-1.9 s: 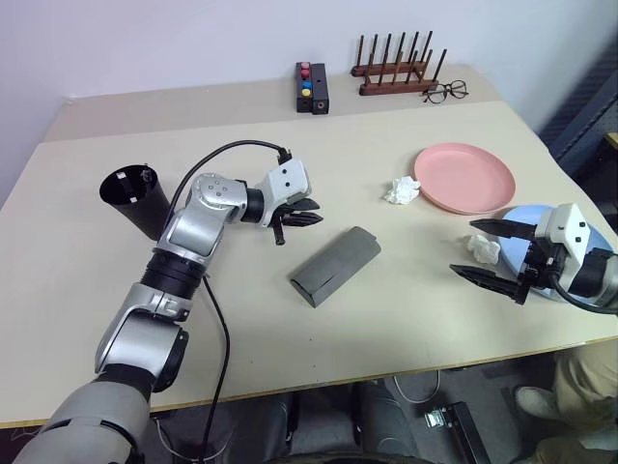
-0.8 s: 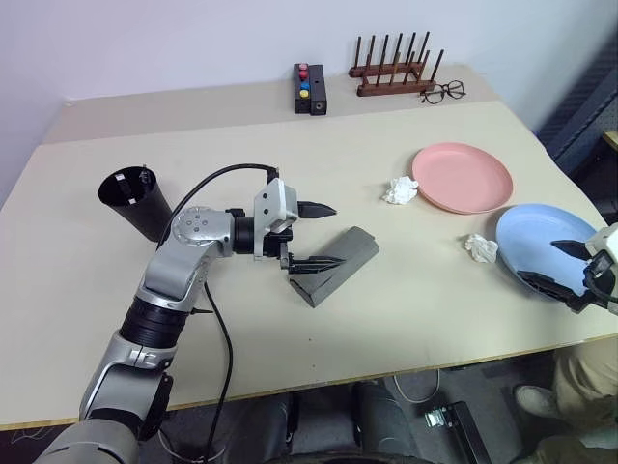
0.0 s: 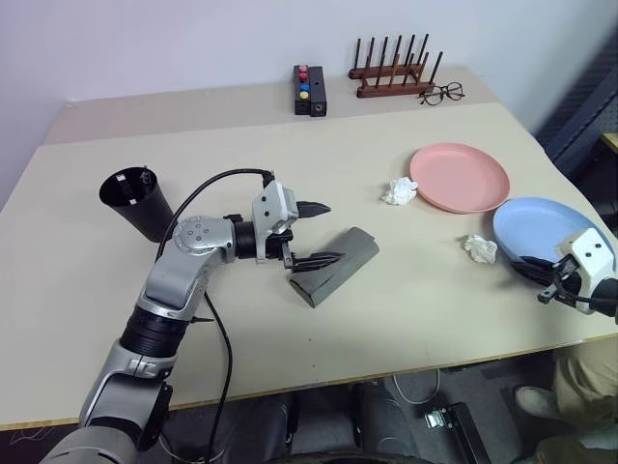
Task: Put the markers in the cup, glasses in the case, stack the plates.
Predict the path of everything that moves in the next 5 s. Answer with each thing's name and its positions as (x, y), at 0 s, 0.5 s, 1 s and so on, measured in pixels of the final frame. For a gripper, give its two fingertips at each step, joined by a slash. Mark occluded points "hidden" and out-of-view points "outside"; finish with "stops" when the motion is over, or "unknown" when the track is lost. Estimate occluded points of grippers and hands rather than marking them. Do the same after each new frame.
blue plate: (551, 244) (560, 218) (515, 192) (474, 171) (459, 173) (459, 173) (459, 173) (459, 173) (460, 173) stops
left gripper: (331, 209)/(345, 254) (323, 208)/(340, 251) (319, 215)/(337, 257) (316, 219)/(335, 260) (316, 220)/(335, 260) (320, 221)/(338, 262) (320, 229)/(336, 270) stops
right gripper: (510, 263)/(519, 257) (525, 235)/(535, 229) (479, 211)/(487, 205) (438, 193)/(444, 187) (429, 192)/(456, 159) (455, 242)/(478, 209) (462, 253)/(479, 231) (466, 246)/(474, 237) (469, 240)/(474, 233) stops

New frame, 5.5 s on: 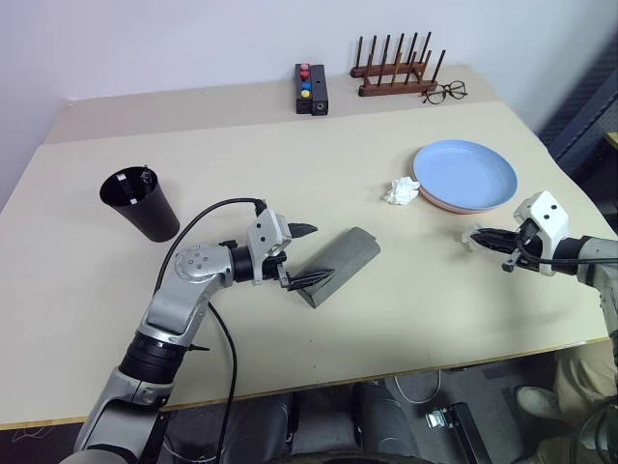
crumpled white tissue: (476, 238) (476, 238) (476, 238) (476, 238) (463, 215) (451, 191) (448, 191) (446, 191) hidden hidden hidden
left gripper: (318, 229)/(335, 270) (318, 229)/(335, 270) (318, 229)/(335, 270) (317, 226)/(334, 267) (313, 216)/(334, 254) (309, 205)/(333, 242) (302, 206)/(329, 242) (288, 207)/(317, 242) (274, 210)/(306, 243) stops
right gripper: (469, 237)/(475, 230) (469, 237)/(475, 230) (469, 237)/(475, 230) (469, 236)/(475, 229) (461, 208)/(471, 197) (452, 180)/(466, 165) (412, 188)/(434, 161) (383, 198)/(402, 171) (372, 202)/(390, 176) (372, 202)/(387, 180) (384, 195)/(386, 190)

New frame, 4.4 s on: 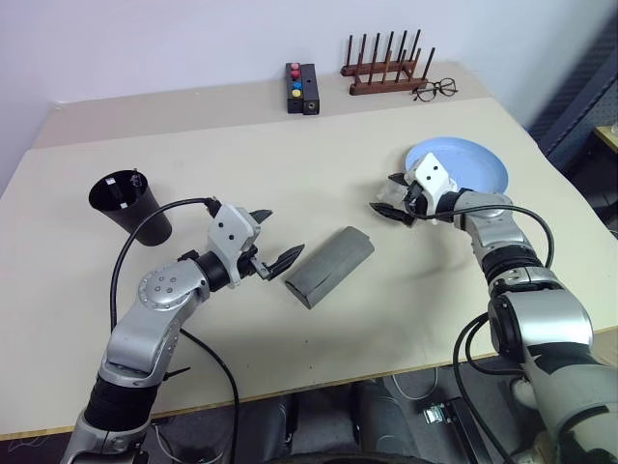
crumpled white tissue: (394, 189) (395, 191) (396, 192) (397, 192) (398, 192) (396, 195) (422, 165) (449, 146) (451, 166) (456, 167) (456, 168)
left gripper: (272, 212)/(305, 245) (273, 212)/(306, 245) (274, 212)/(307, 245) (275, 212)/(307, 246) (275, 212)/(307, 246) (275, 212)/(307, 246) (276, 211)/(308, 245) (278, 209)/(309, 243) (261, 219)/(294, 249) (216, 257)/(252, 286) (199, 270)/(235, 303)
right gripper: (369, 204)/(387, 177) (382, 195)/(385, 190) (388, 192)/(391, 187) (385, 197)/(396, 182) (381, 205)/(401, 180) (386, 204)/(400, 189) (417, 170)/(425, 163) (441, 150)/(459, 141) (432, 186)/(460, 166) (451, 240)/(474, 206) (483, 271)/(509, 236)

